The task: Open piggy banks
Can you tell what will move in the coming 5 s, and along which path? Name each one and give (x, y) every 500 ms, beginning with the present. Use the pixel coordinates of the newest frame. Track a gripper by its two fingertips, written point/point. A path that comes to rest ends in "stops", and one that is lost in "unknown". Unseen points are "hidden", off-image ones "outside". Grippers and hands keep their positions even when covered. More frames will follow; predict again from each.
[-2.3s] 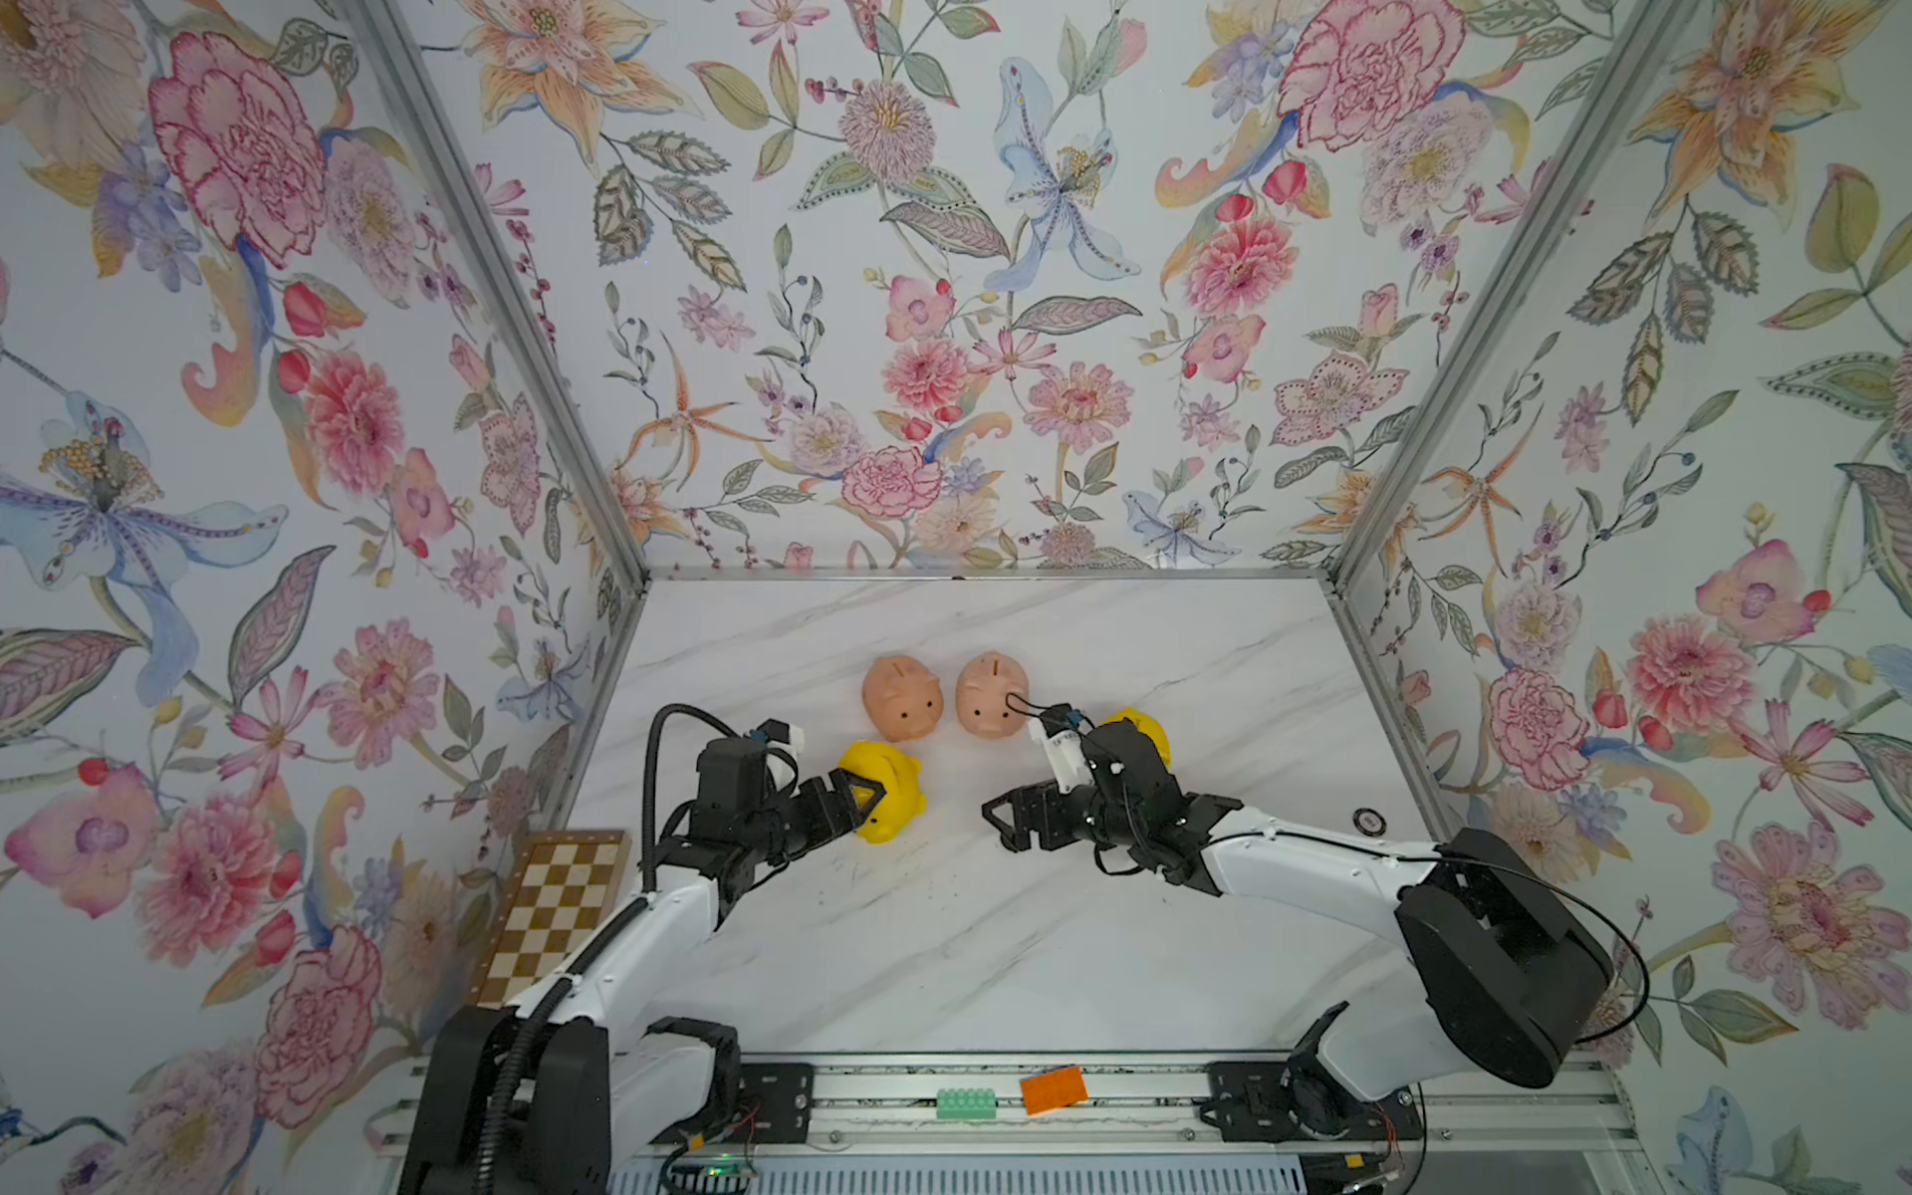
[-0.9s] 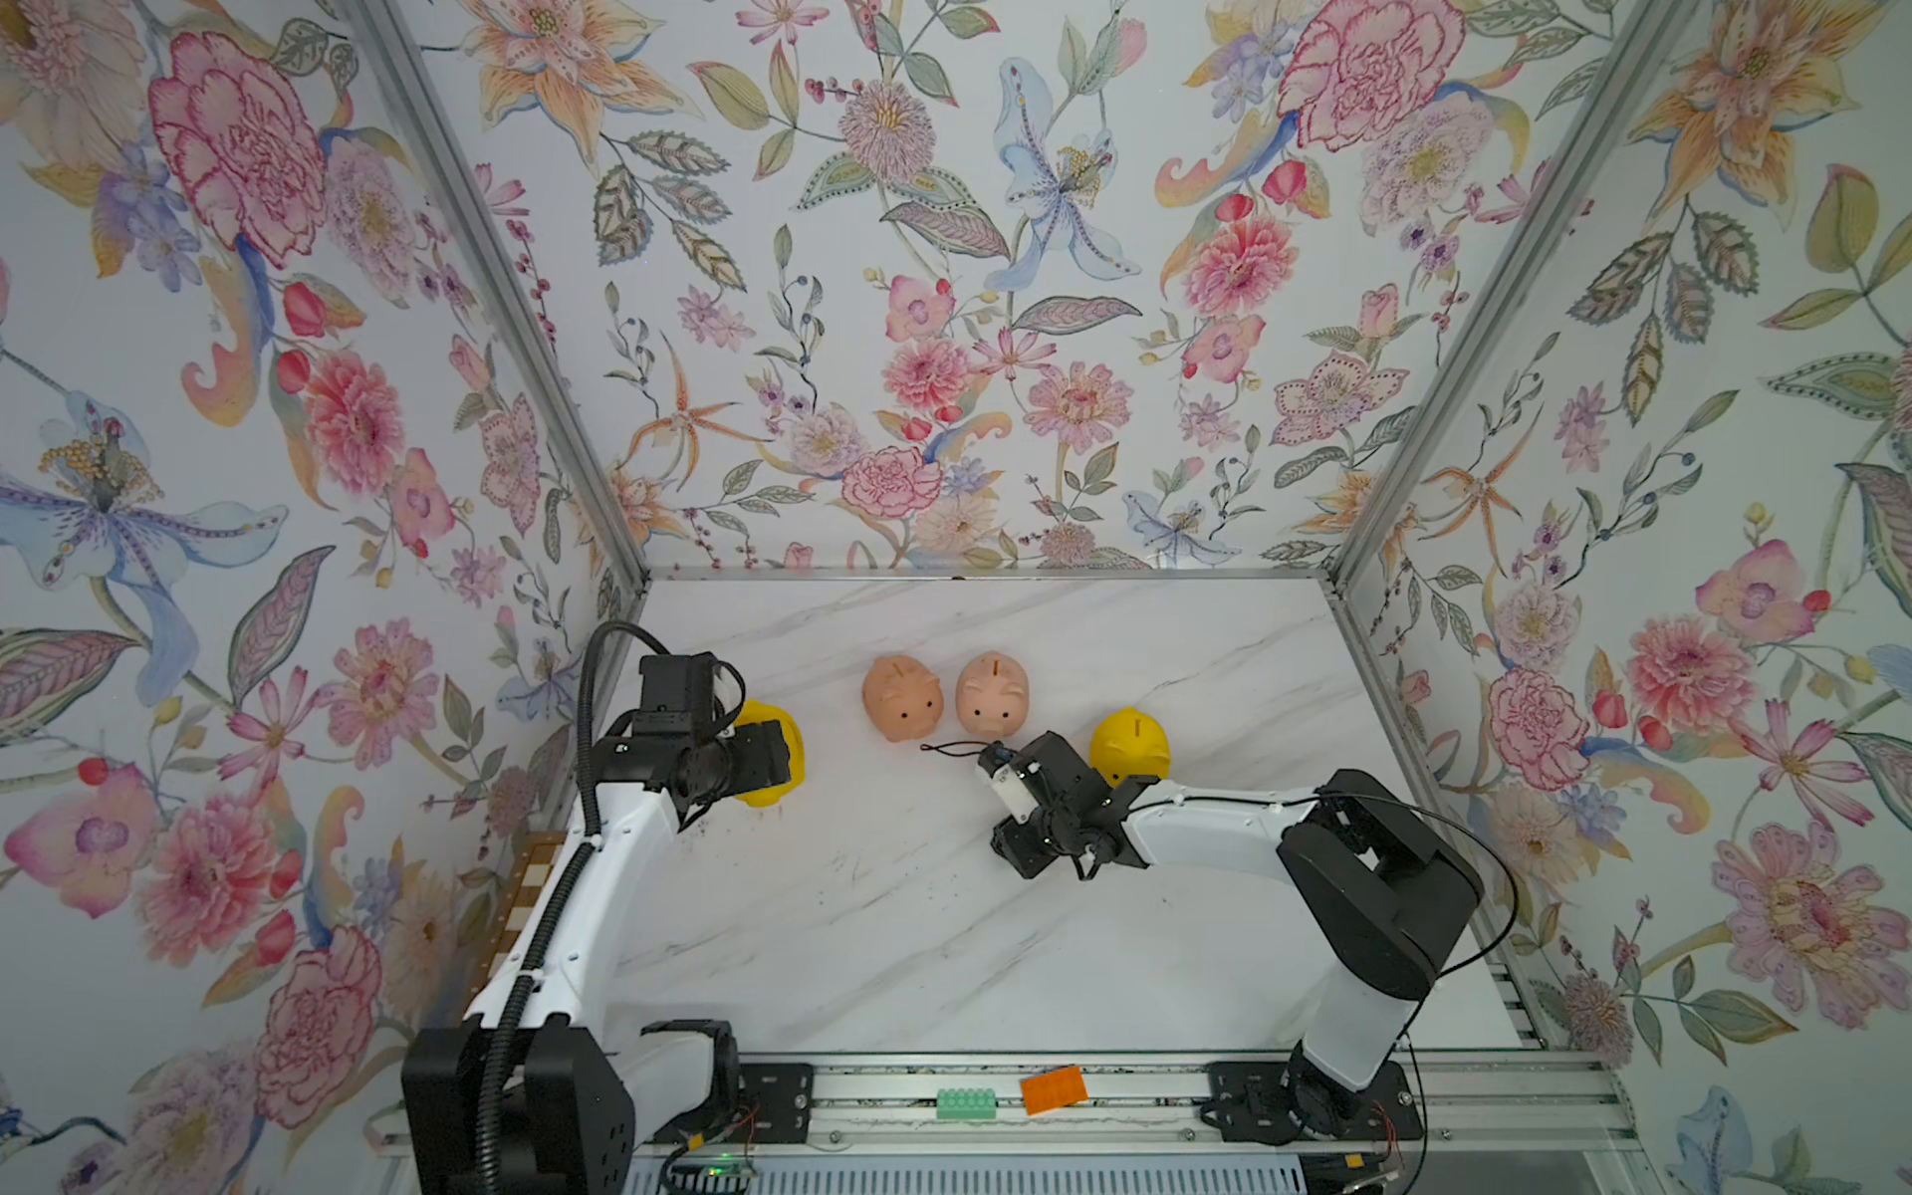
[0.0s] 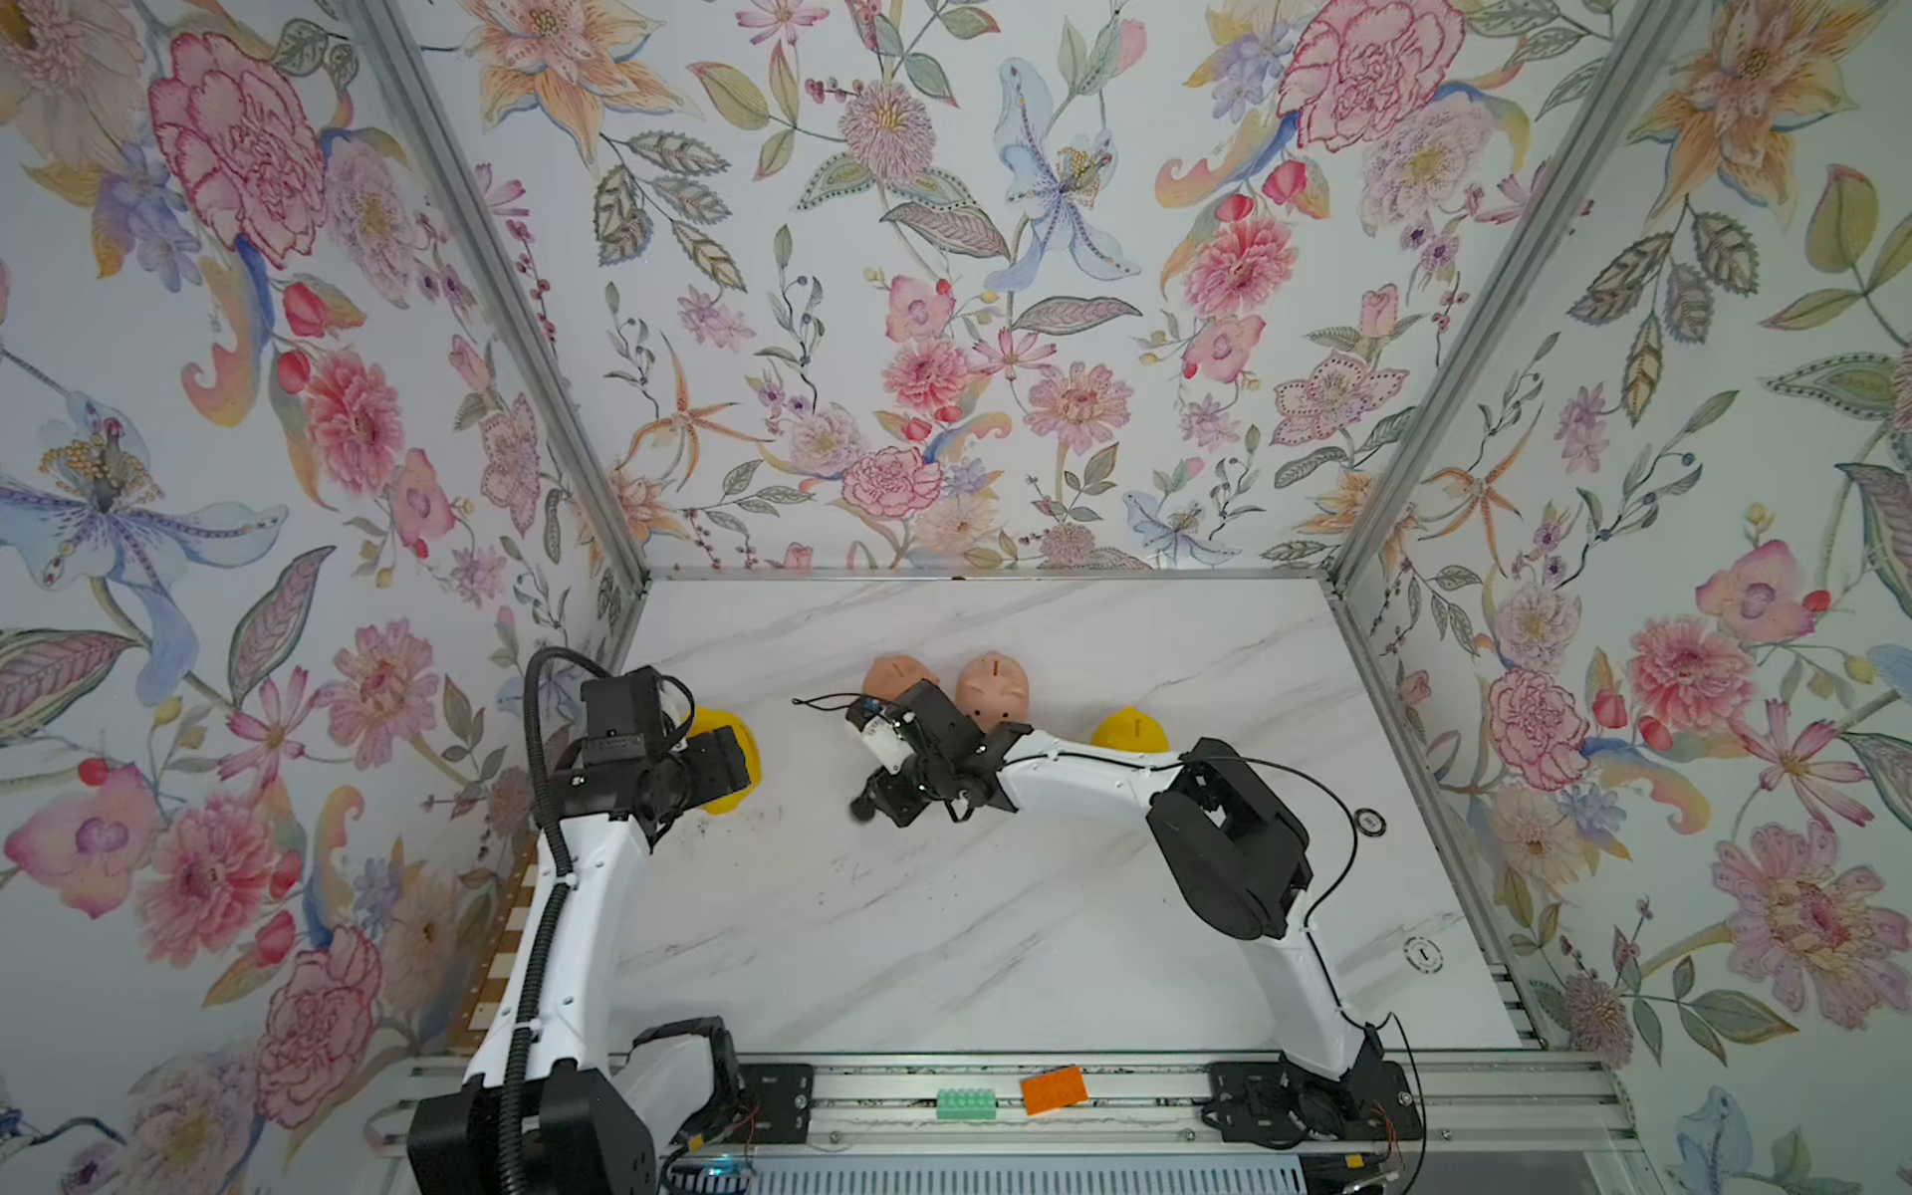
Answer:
yellow piggy bank: (714, 759) (707, 759) (737, 741) (755, 716) (766, 698) stops
robot's left gripper: (672, 780)/(738, 755) (661, 782)/(726, 755) (691, 768)/(752, 743) (721, 699)/(784, 690) (731, 697)/(792, 694) (729, 700)/(801, 696) (705, 750)/(785, 741) (702, 801)/(785, 779) (795, 757)/(871, 749) (853, 658)/(926, 655) (856, 648)/(921, 648)
robot's right gripper: (864, 798)/(878, 784) (837, 796)/(853, 782) (859, 808)/(895, 771) (947, 833)/(991, 785) (984, 829)/(1029, 784) (983, 836)/(1028, 789) (976, 852)/(1019, 803) (955, 799)/(1008, 757) (983, 749)/(1049, 725) (1023, 757)/(1089, 735) (1064, 750)/(1129, 732)

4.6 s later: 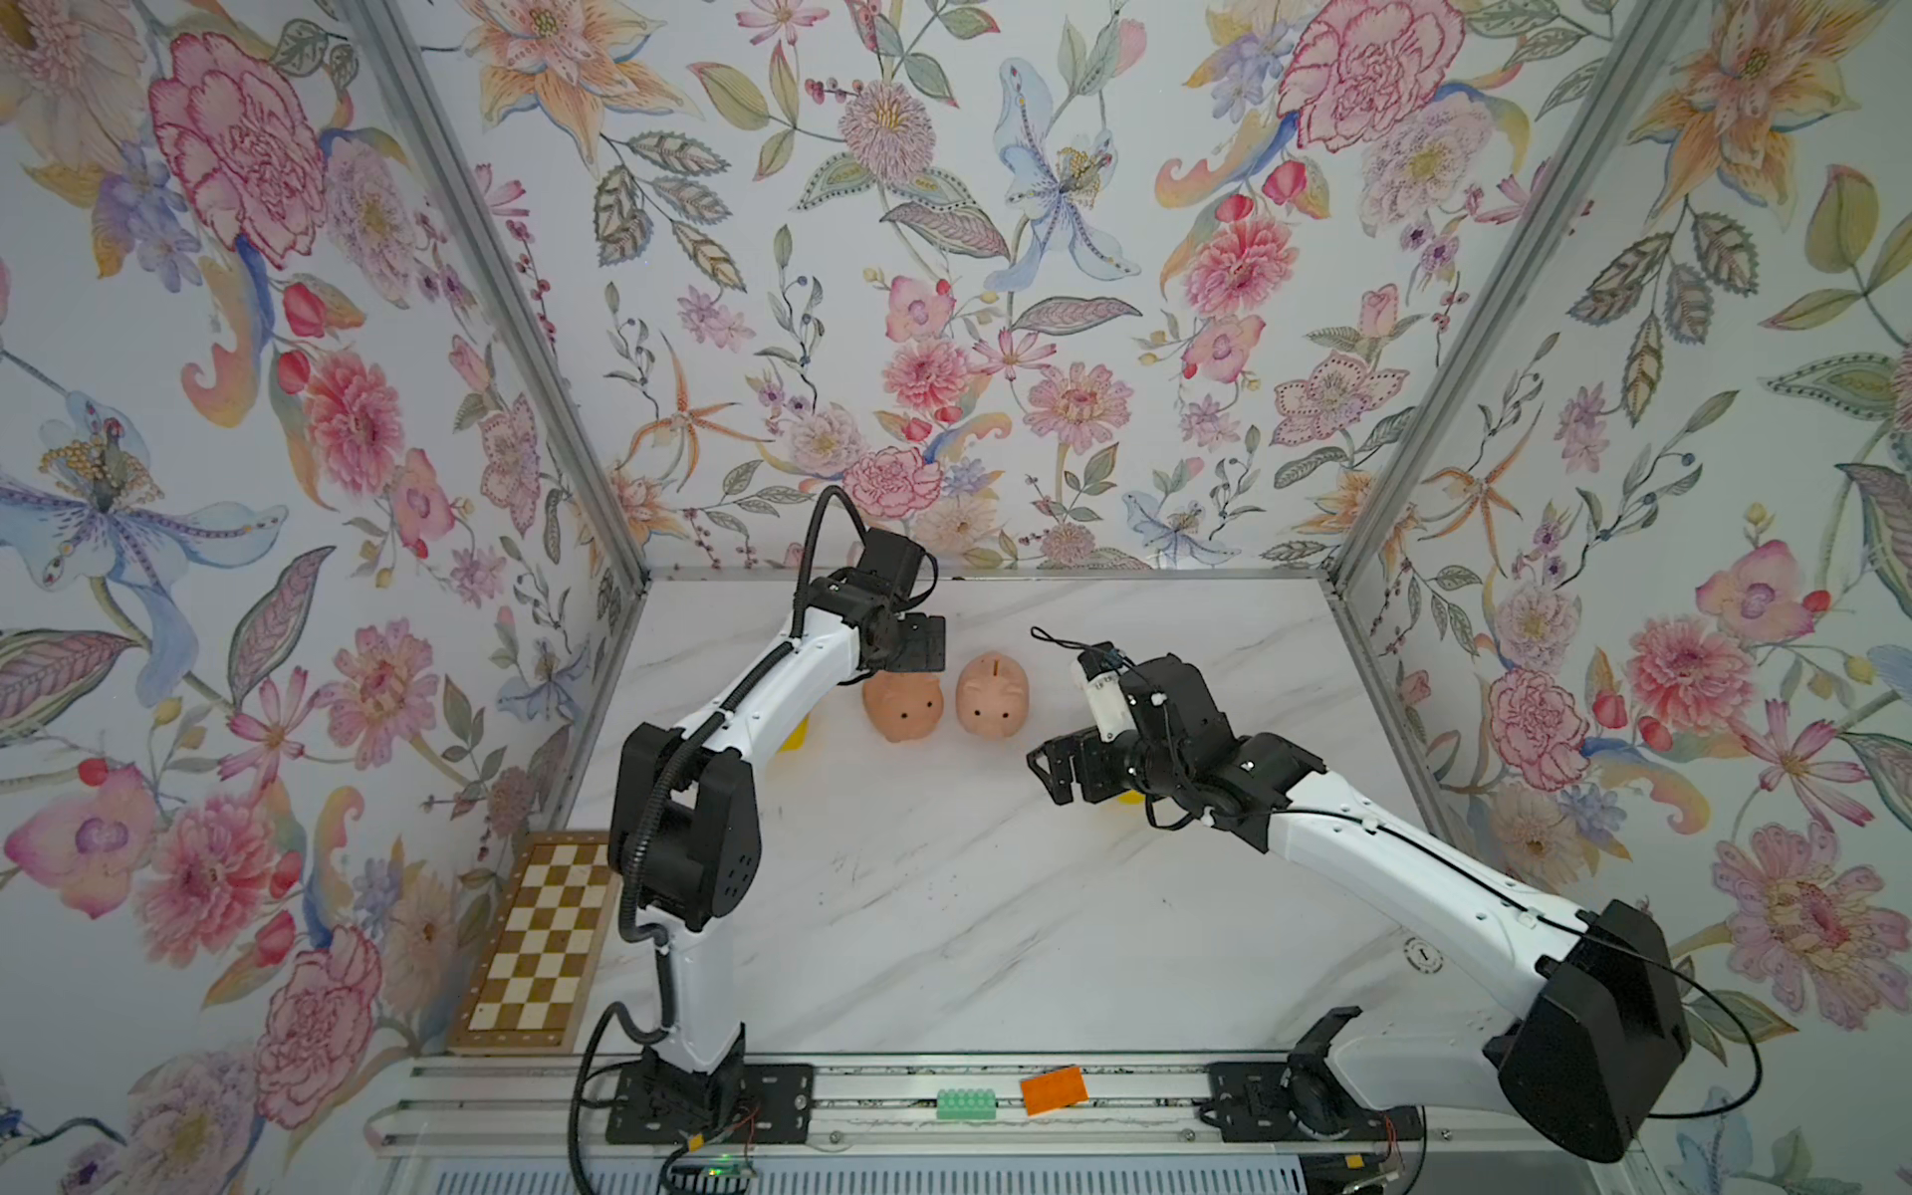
pink piggy bank: (902, 696) (896, 706) (897, 743) (930, 791) (950, 807) (950, 807) (948, 807) (943, 808) (949, 811) (966, 813) (977, 816)
robot's left gripper: (859, 649)/(931, 648) (853, 654)/(915, 655) (858, 706)/(917, 706) (922, 750)/(980, 759) (920, 713)/(991, 728) (918, 755)/(994, 777) (914, 773)/(986, 795) (910, 791)/(982, 814) (910, 797)/(976, 814) (930, 807)/(994, 815) (934, 824)/(990, 818)
robot's right gripper: (1031, 759)/(1097, 737) (1068, 751)/(1133, 733) (1076, 751)/(1140, 733) (1061, 772)/(1118, 745) (1072, 788)/(1129, 758) (1077, 801)/(1133, 769) (1082, 807)/(1136, 772) (1078, 805)/(1132, 771) (1074, 804)/(1127, 770) (1067, 813)/(1118, 781) (1046, 819)/(1093, 802)

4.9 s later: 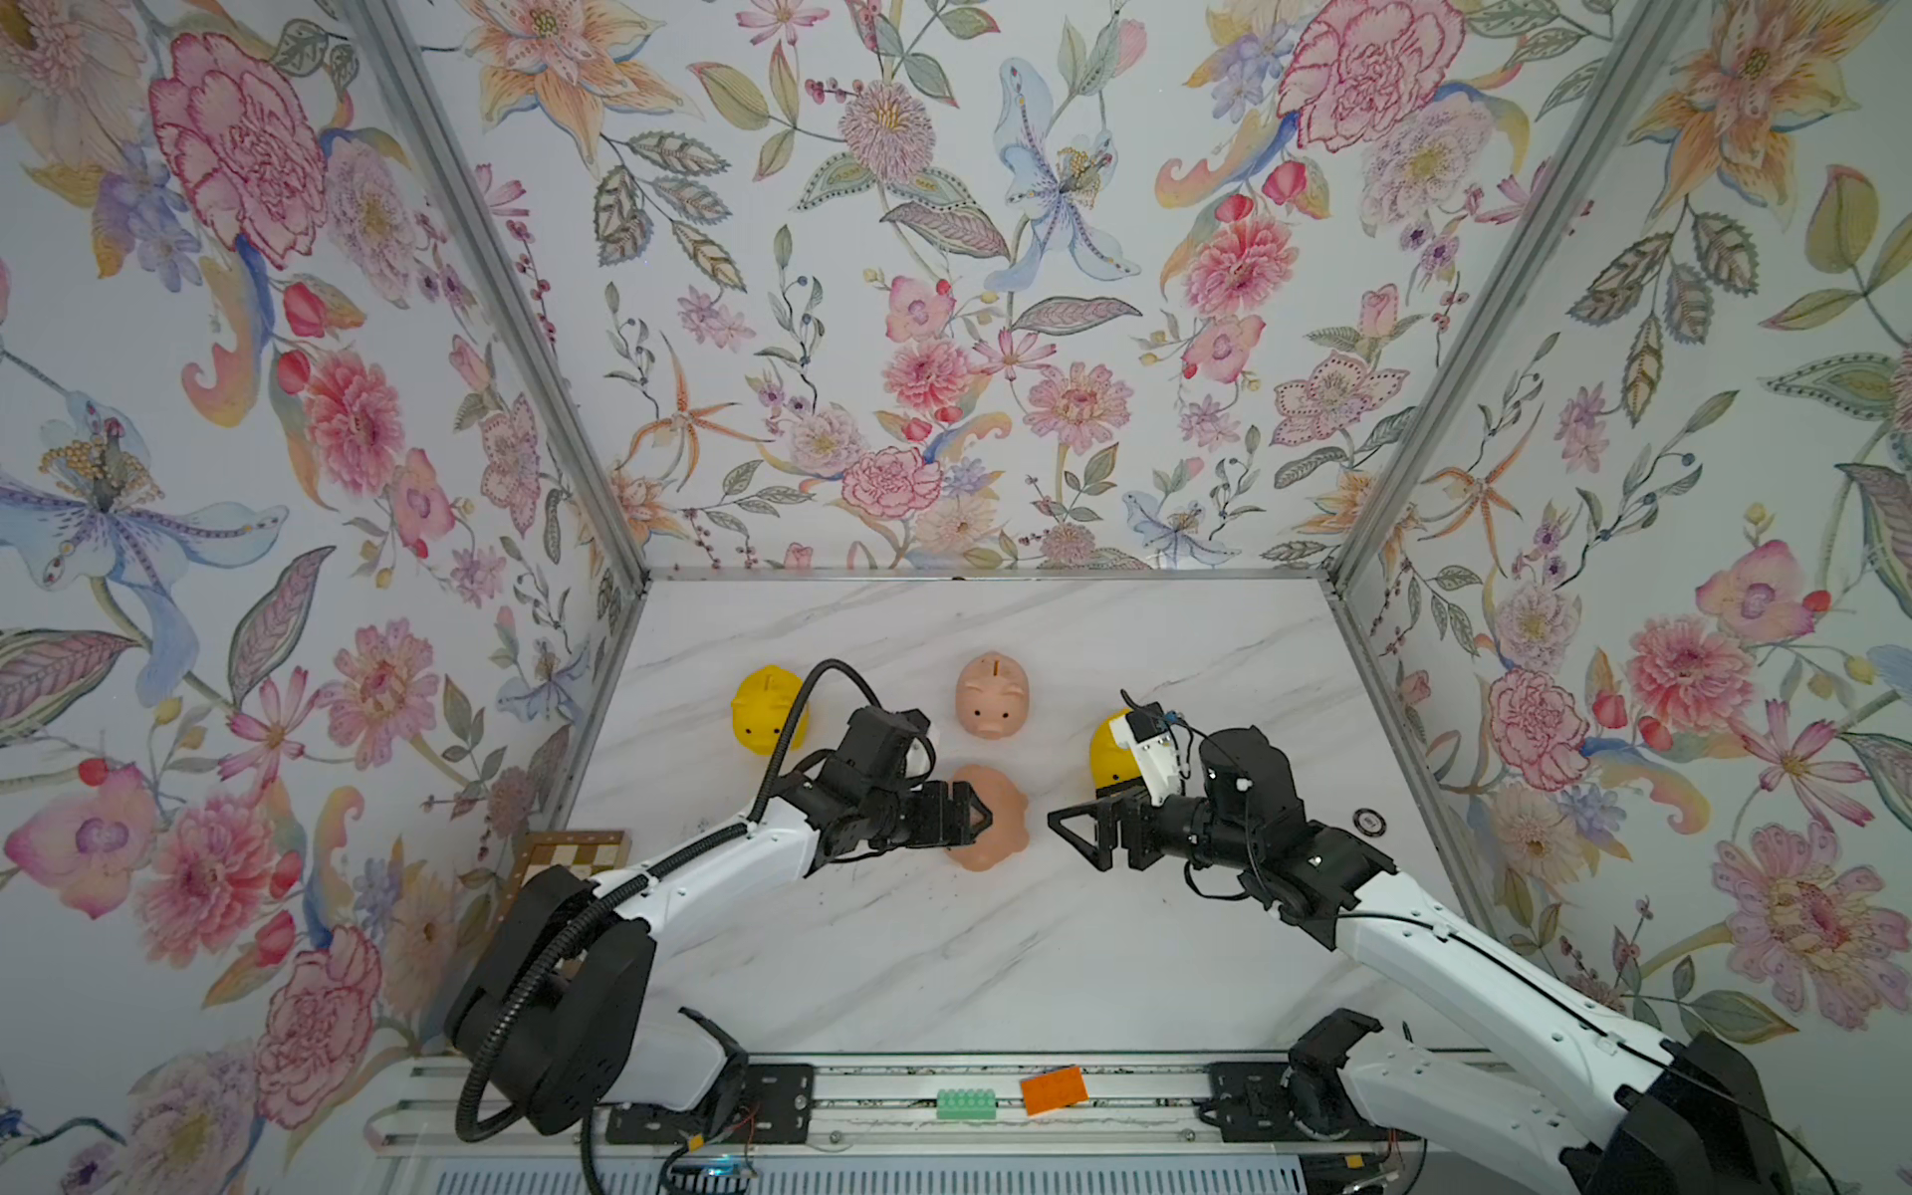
pink piggy bank: (980, 816) (965, 816) (955, 816) (949, 818) (946, 817) (954, 821) (953, 823) (949, 824) (945, 825) stops
robot's left gripper: (934, 823)/(989, 818) (916, 832)/(976, 822) (911, 823)/(970, 811) (906, 807)/(963, 797) (904, 782)/(963, 781) (919, 778)/(977, 786) (920, 777)/(980, 788) (927, 776)/(986, 787) (934, 777)/(991, 788) (927, 774)/(985, 785) (910, 776)/(968, 786)
robot's right gripper: (1050, 818)/(1096, 796) (1036, 820)/(1081, 808) (1026, 806)/(1068, 803) (998, 824)/(1037, 820) (980, 837)/(1017, 832) (997, 853)/(1035, 848) (1029, 830)/(1068, 828) (1026, 833)/(1063, 828) (1018, 821)/(1047, 819) (1007, 827)/(1037, 825) (978, 846)/(1007, 841)

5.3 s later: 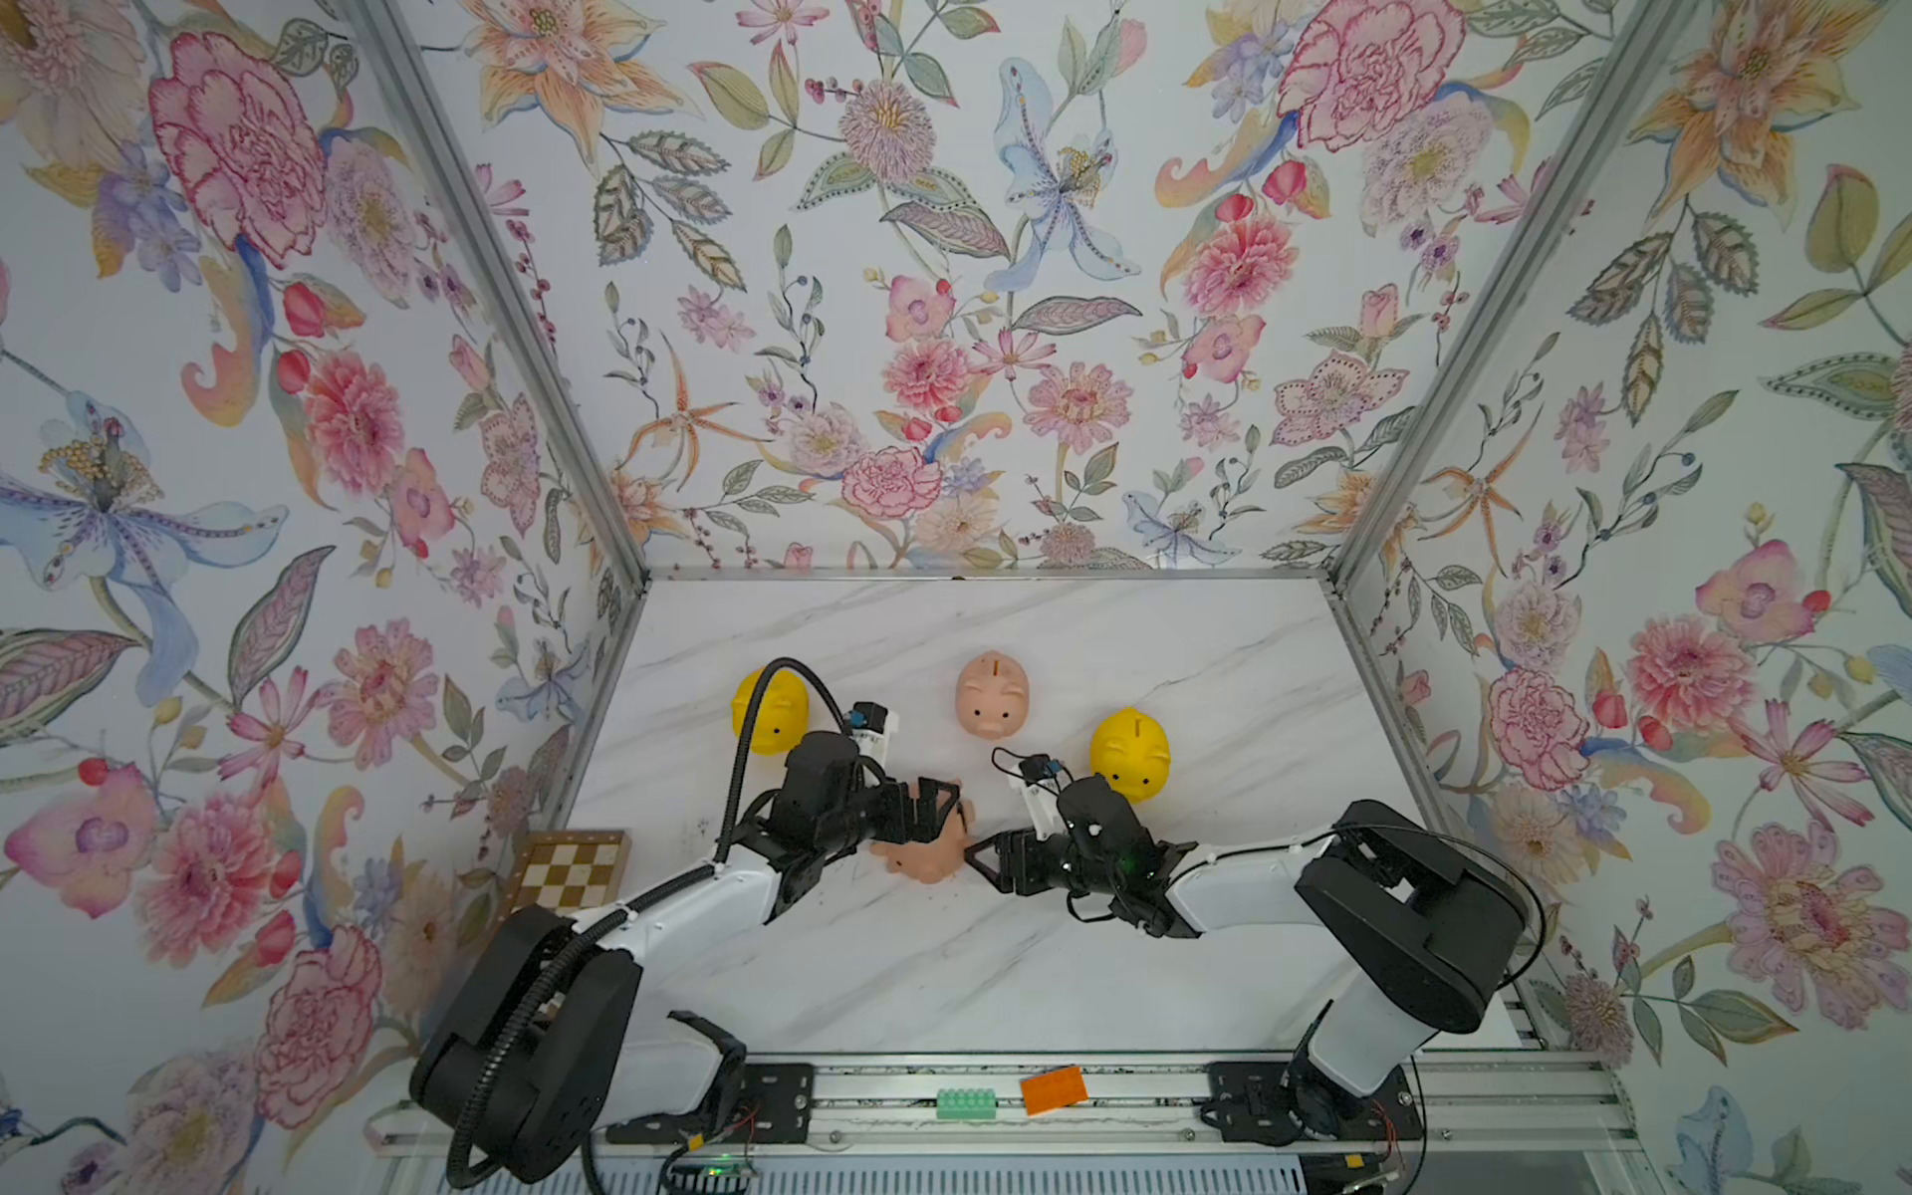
robot's right gripper: (966, 855)/(995, 849) (958, 869)/(987, 861) (946, 871)/(975, 862) (943, 872)/(970, 863) (983, 840)/(1002, 836) (969, 823)/(983, 824) (961, 813)/(969, 815) (954, 815)/(960, 818) (945, 813)/(950, 817) stops

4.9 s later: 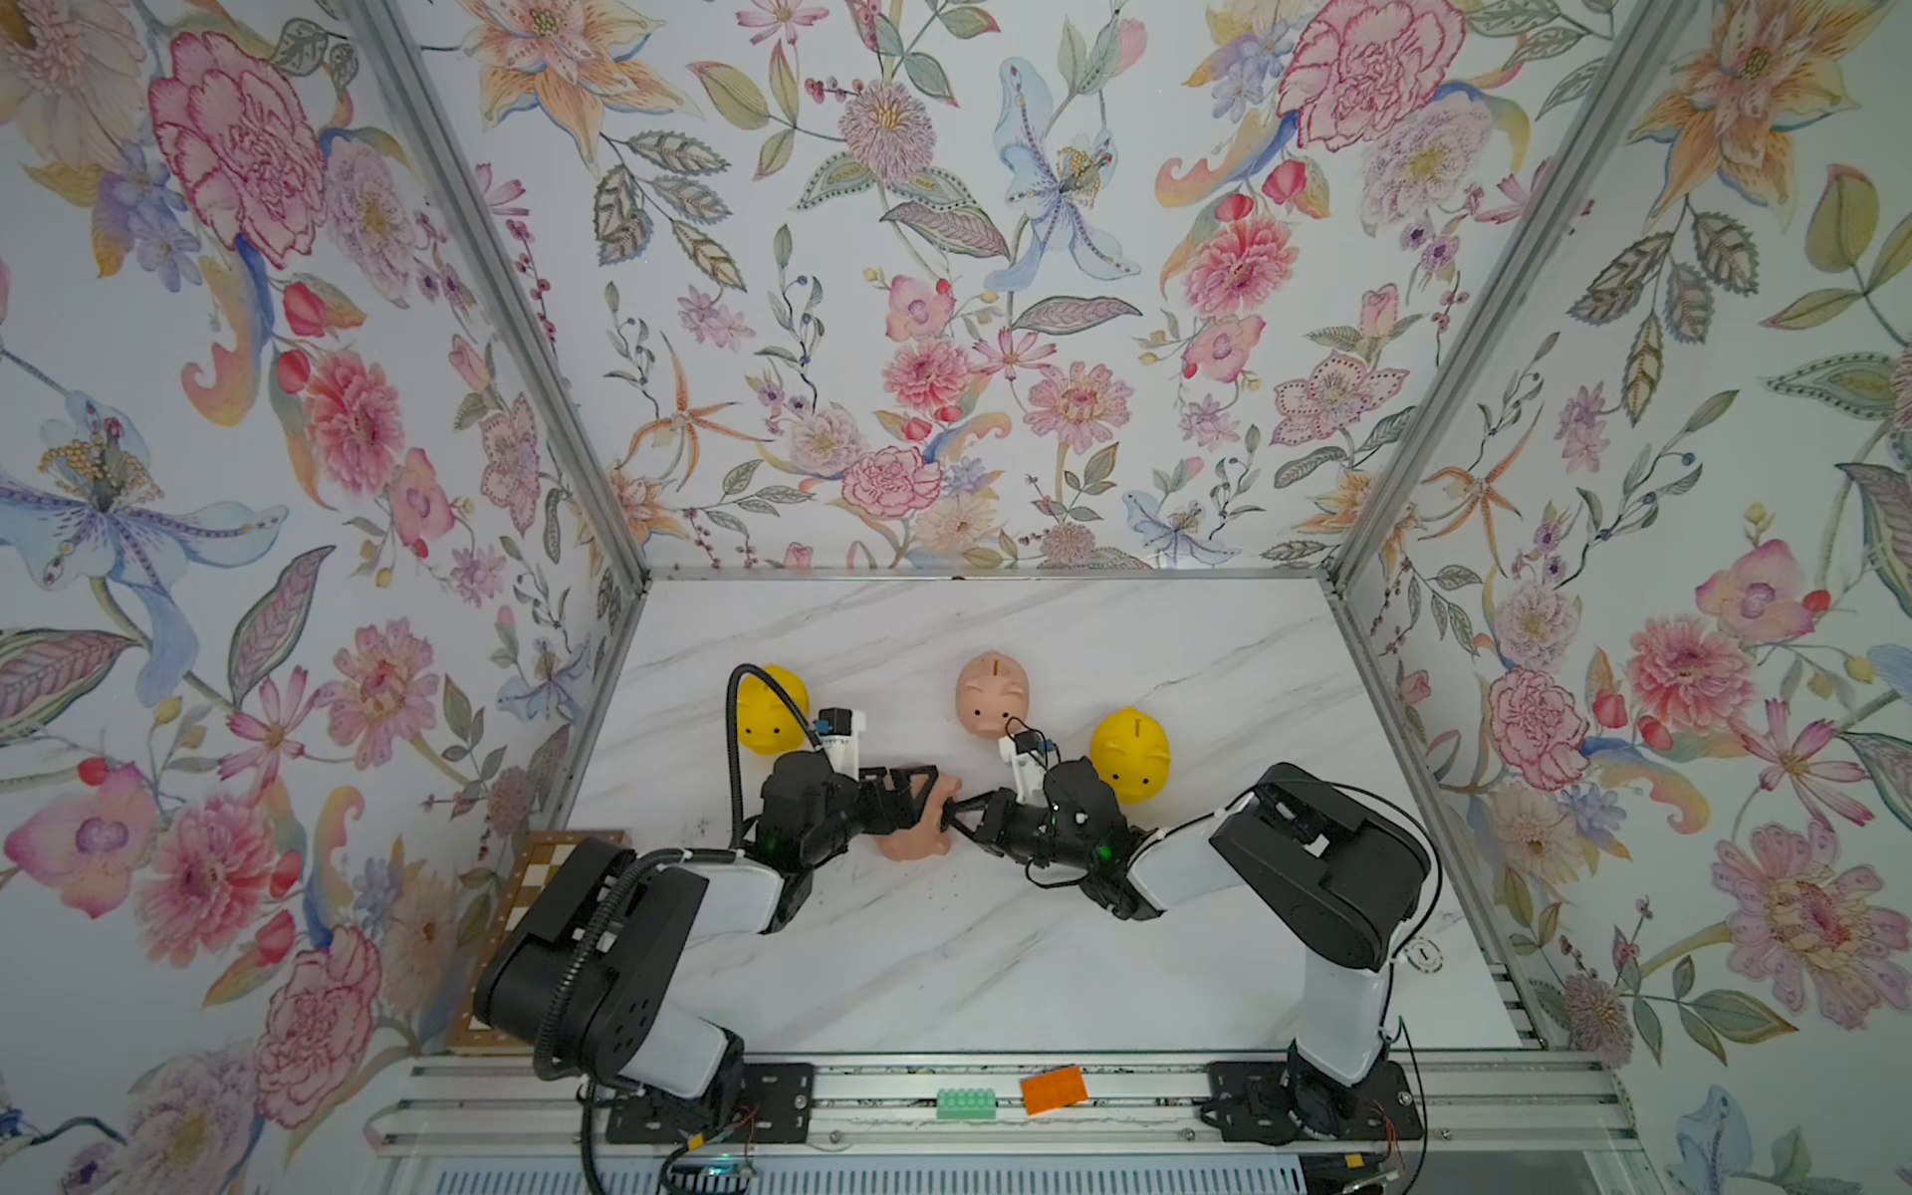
pink piggy bank: (911, 813) (913, 807) (914, 804) (914, 801) (914, 806) (912, 812) (913, 820) (922, 832) (926, 846) (925, 856) (924, 863)
black round plug: (947, 816) (949, 810) (950, 807) (947, 807) (947, 812) (945, 820) (946, 831) (955, 843) (959, 855) (959, 866) hidden
robot's right gripper: (941, 812)/(943, 813) (941, 811)/(942, 811) (942, 806)/(943, 806) (942, 807)/(943, 806) (940, 812)/(942, 811) (940, 819)/(941, 818) (943, 827)/(944, 826) (952, 839)/(953, 837) (961, 852)/(962, 850) (957, 863)/(959, 861) (954, 882)/(955, 880)

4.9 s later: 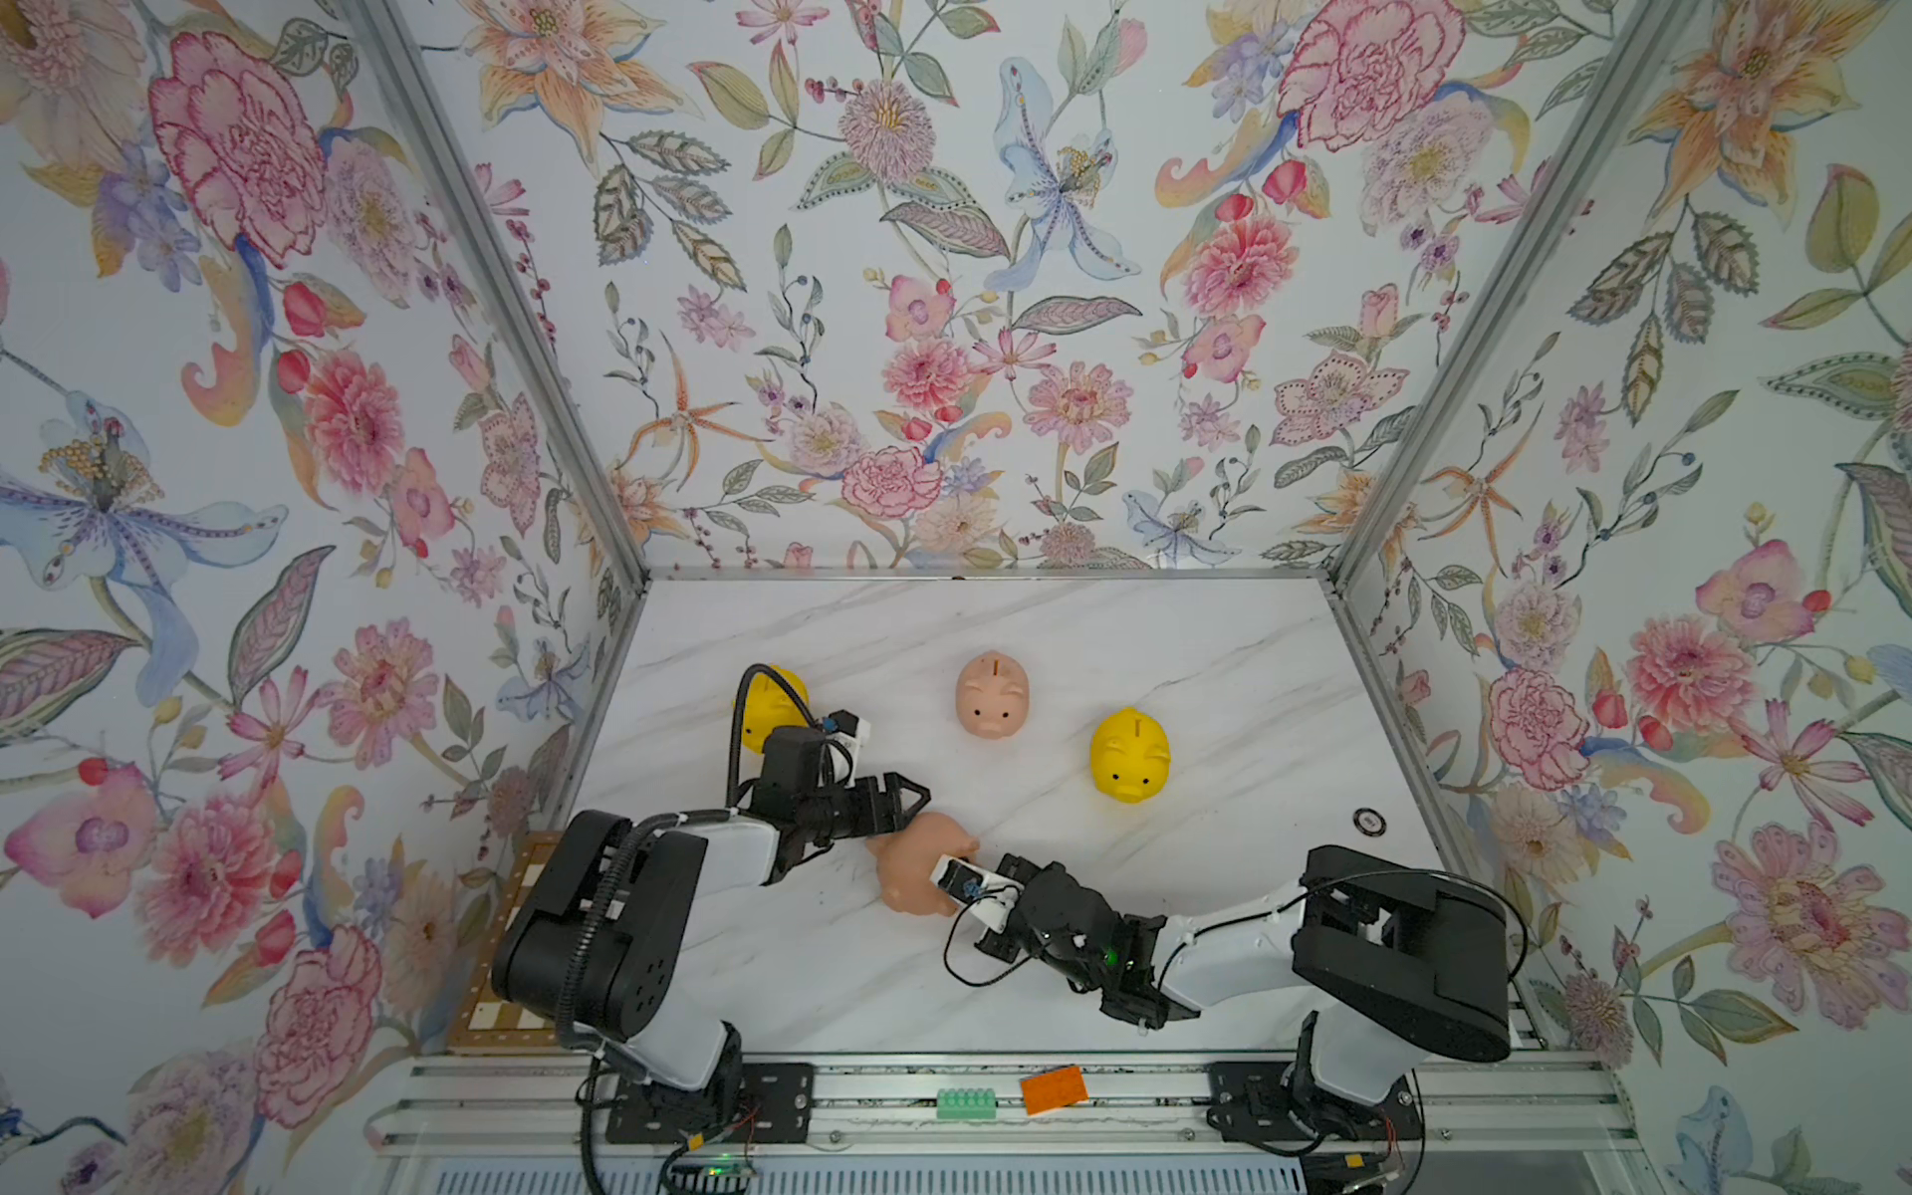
robot's left gripper: (887, 803)/(929, 796) (888, 810)/(929, 803) (888, 810)/(929, 803) (872, 806)/(924, 797) (853, 790)/(912, 780) (793, 783)/(864, 768) (738, 784)/(815, 762) (726, 784)/(805, 760) (733, 776)/(811, 754) (768, 771)/(840, 755) (820, 784)/(883, 771)
robot's right gripper: (954, 876)/(955, 873) (960, 891)/(961, 889) (979, 898)/(980, 896) (991, 889)/(992, 887) (984, 889)/(986, 887) (987, 773)/(989, 771) (931, 748)/(933, 747) (914, 736)/(916, 735) (895, 731)/(926, 718) (941, 736)/(1002, 714) (980, 876)/(1025, 861)

